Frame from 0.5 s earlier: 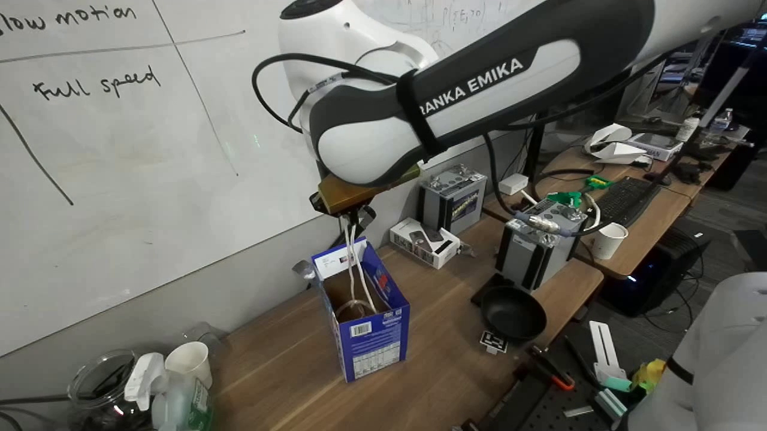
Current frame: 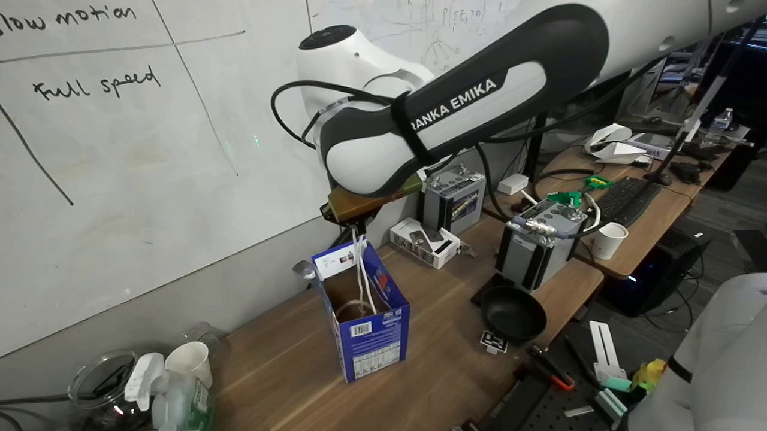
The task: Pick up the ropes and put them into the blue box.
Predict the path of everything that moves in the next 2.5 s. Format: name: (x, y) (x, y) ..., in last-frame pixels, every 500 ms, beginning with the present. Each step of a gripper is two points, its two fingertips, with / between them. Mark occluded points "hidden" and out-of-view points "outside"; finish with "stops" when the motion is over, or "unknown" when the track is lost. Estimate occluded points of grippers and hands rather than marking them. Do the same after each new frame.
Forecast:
white rope: (361, 285) (356, 302) (355, 310) stops
gripper: (362, 229)/(360, 230) (366, 232)/(354, 237) (381, 229)/(348, 246) (420, 246)/(377, 272) (459, 244)/(413, 275) (477, 237)/(436, 268)

